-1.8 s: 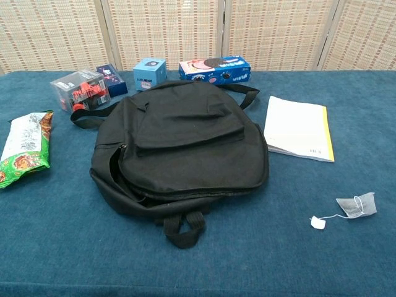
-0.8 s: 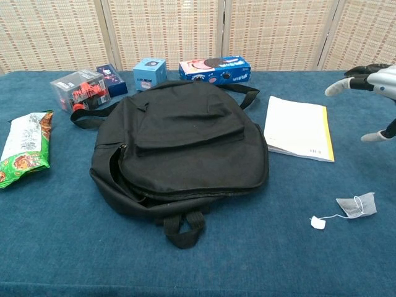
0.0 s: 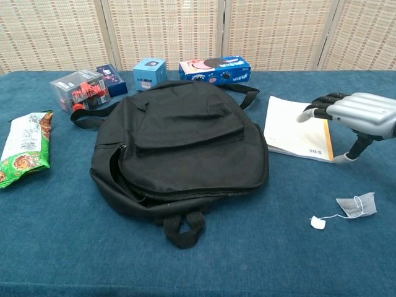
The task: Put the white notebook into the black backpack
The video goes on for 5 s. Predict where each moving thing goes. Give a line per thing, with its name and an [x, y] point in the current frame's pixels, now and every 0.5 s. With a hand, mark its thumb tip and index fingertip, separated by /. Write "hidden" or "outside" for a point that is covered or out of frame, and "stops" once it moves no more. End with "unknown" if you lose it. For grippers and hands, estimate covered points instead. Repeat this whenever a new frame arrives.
white notebook: [298, 128] [298, 127] [298, 127] [298, 127] [297, 127] [296, 127] [288, 122] [279, 116] [275, 114] stops
right robot hand: [334, 160]/[298, 121] [333, 161]/[299, 124] [340, 163]/[305, 123] [337, 160]/[301, 120] [334, 159]/[298, 122] [332, 159]/[296, 124] [320, 146]/[289, 120] [304, 131]/[278, 111] [296, 127]/[276, 111] [294, 129]/[282, 118] [295, 135]/[289, 122]

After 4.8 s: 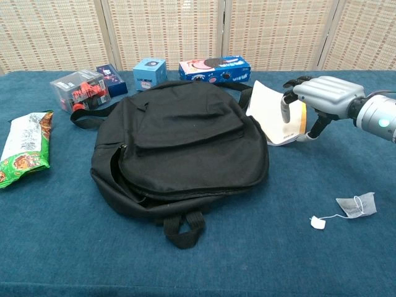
white notebook: [276, 114] [272, 110] [274, 110] [298, 93] [355, 61] [379, 46] [389, 45] [387, 52] [387, 59] [388, 62] [385, 56]
left robot hand: outside outside outside outside outside [79, 111]/[122, 58] [120, 131]/[163, 84] [143, 170]/[187, 127] [152, 193]/[194, 152] [160, 187]/[186, 157] [163, 159]/[169, 148]
right robot hand: [296, 139]/[286, 122] [293, 129]/[292, 122] [300, 124]/[300, 119] [329, 86]/[330, 79] outside outside outside outside outside outside outside

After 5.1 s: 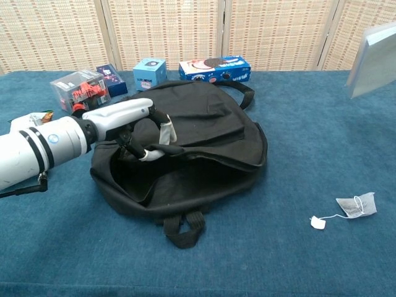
white notebook: [384, 54] [366, 26] [299, 13] [223, 41] [178, 96] [177, 132] [170, 142] [161, 144] [163, 147] [167, 150] [167, 150]
black backpack: [179, 150] [178, 147] [179, 136] [179, 135] [179, 135] [179, 136] [179, 136] [178, 135] [177, 134] [177, 136] [177, 143]
left robot hand: [163, 153]/[165, 145] [154, 111]/[152, 99] [149, 90]/[146, 77] [146, 83]/[143, 71] [144, 84]/[141, 71] [145, 87]/[142, 74] [144, 87]/[141, 74] [143, 86]/[140, 73] [141, 87]/[138, 74] [141, 94]/[142, 79] [134, 100]/[141, 83]
right robot hand: outside outside outside outside [221, 55]/[221, 45] [213, 107]/[214, 99] [205, 123]/[206, 116] [194, 126]/[194, 119] [208, 130]/[182, 96] [257, 119]/[209, 47] [328, 90]/[294, 6]

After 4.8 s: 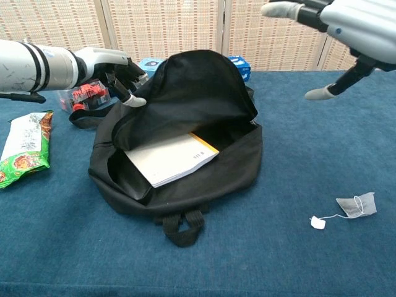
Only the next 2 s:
black backpack: [177, 139] [176, 150] stops
left robot hand: [145, 102]/[148, 85] [118, 97]/[130, 79] [54, 87]/[62, 67] outside outside
right robot hand: [306, 96]/[262, 11] [361, 81]/[342, 0] [395, 99]/[376, 23] outside outside

